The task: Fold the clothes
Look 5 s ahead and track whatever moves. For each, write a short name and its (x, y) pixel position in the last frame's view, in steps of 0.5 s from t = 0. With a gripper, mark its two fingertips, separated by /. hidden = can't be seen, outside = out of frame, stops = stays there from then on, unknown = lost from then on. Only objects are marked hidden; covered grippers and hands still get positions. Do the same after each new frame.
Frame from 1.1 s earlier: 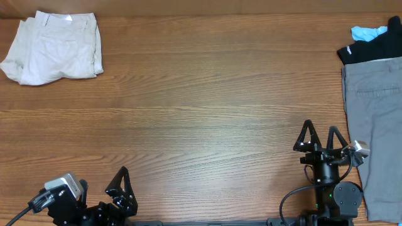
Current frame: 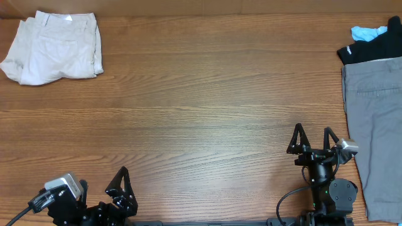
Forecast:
robot's left gripper: (87, 180)/(125, 168) (87, 180)/(125, 168) (85, 170)/(125, 161) (107, 143)/(141, 145) (100, 129)/(133, 127) (102, 132)/(136, 131) stops

